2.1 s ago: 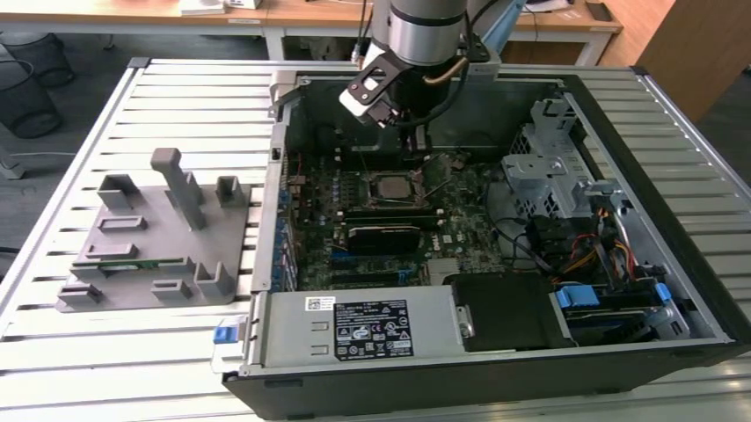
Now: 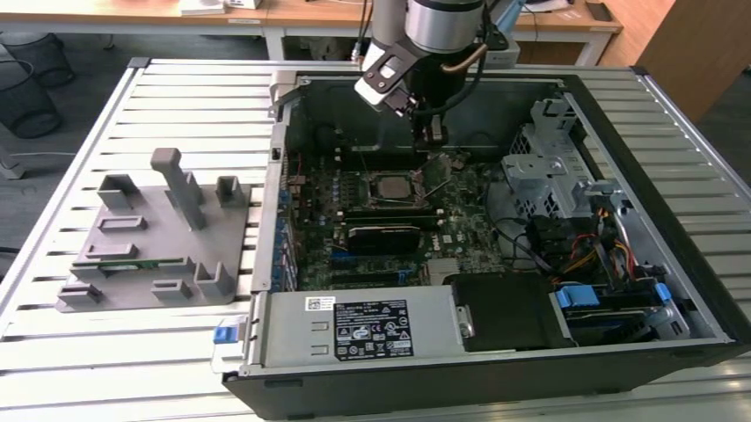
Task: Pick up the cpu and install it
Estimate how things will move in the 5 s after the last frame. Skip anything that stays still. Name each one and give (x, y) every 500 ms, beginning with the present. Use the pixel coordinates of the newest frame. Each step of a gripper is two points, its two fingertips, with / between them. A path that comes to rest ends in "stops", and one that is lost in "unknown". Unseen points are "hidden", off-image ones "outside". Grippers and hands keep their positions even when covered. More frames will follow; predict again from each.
gripper: (418, 164)/(418, 164) (423, 164)/(423, 164) (427, 162)/(427, 162) (431, 162)/(430, 162) (435, 164)/(435, 164) (439, 164)/(439, 164) (443, 165)/(443, 164) (448, 165)/(447, 164) (451, 164)/(451, 164) stops

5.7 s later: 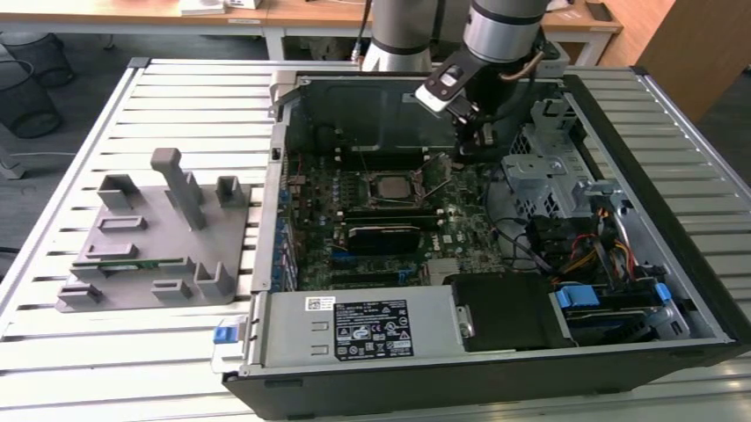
gripper: (459, 166)/(458, 166) (459, 167)/(459, 167) (458, 168)/(458, 168) (457, 170)/(457, 170) (456, 170)/(456, 170) (453, 170)/(453, 170) (451, 170)/(450, 169) (448, 168)/(448, 168) (444, 168)/(444, 168) (439, 169)/(439, 168) (436, 169)/(435, 168)

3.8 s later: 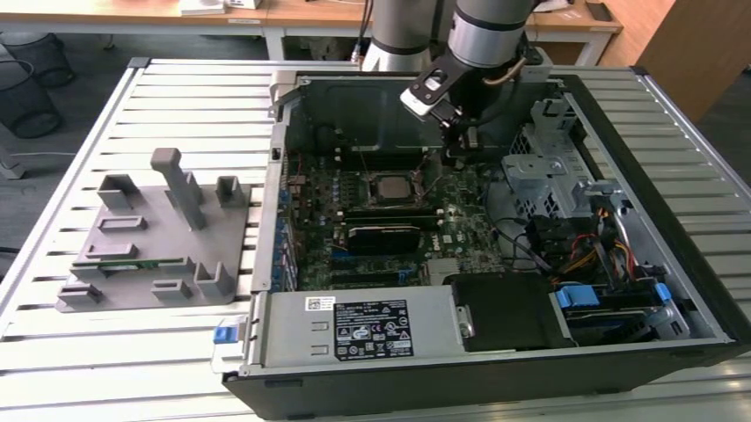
metal CPU socket retention plate: (431, 172) (427, 172) (424, 171) (421, 171) (418, 170) (416, 170) (404, 178) (393, 185) stops
gripper: (446, 168)/(446, 168) (441, 169)/(441, 168) (437, 169)/(437, 168) (434, 169)/(433, 168) (431, 169)/(431, 168) (429, 169)/(429, 168) (427, 169)/(427, 169) (422, 169)/(422, 169) (417, 170)/(417, 170) (411, 171)/(410, 170) (404, 172)/(404, 171)

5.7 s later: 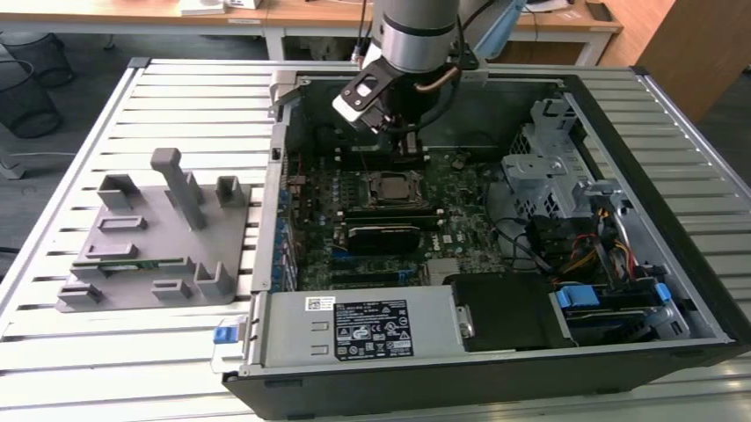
gripper: (396, 174)/(396, 174) (391, 175)/(391, 175) (389, 177)/(389, 177) (387, 180)/(387, 180) (384, 182)/(384, 182) (381, 184)/(381, 184) (380, 186)/(380, 186) (379, 188)/(379, 188) stops

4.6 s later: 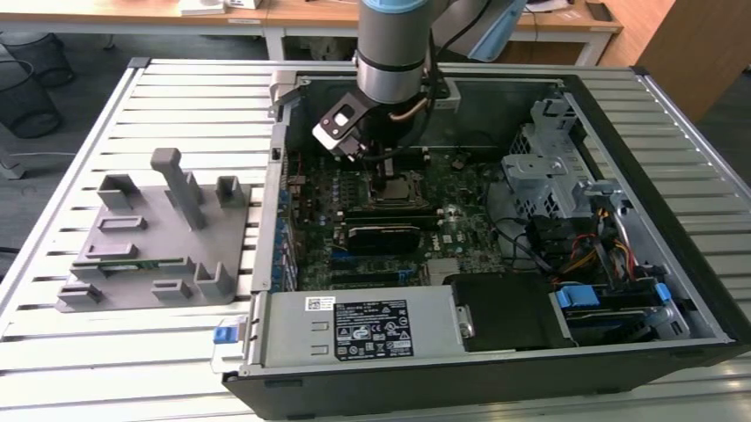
gripper: (378, 192)/(378, 191) (378, 192)/(378, 192) (379, 193)/(379, 192) (380, 193)/(380, 193) (382, 193)/(382, 193) (382, 192)/(382, 192) (383, 187)/(383, 187) (387, 187)/(387, 187) (391, 187)/(390, 187) (394, 187)/(394, 187) (397, 187)/(397, 187)

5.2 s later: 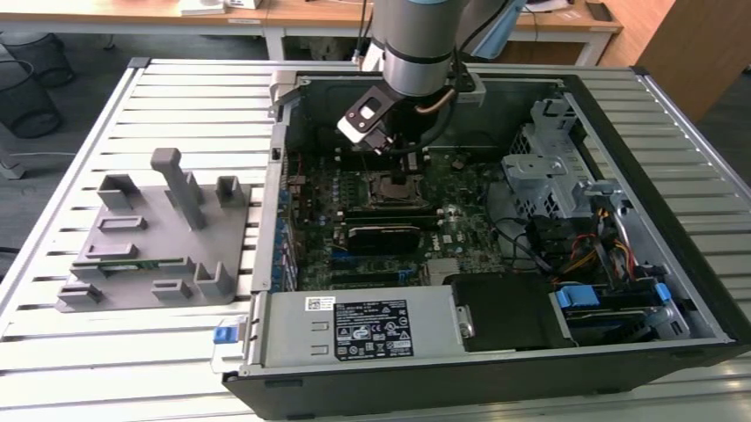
gripper: (397, 187)/(397, 187) (397, 186)/(397, 186) (398, 184)/(398, 183) (398, 181)/(398, 181) (398, 179)/(398, 179) (399, 177)/(399, 176) (399, 173)/(399, 172) (400, 167)/(400, 167) (401, 162)/(401, 162) stops

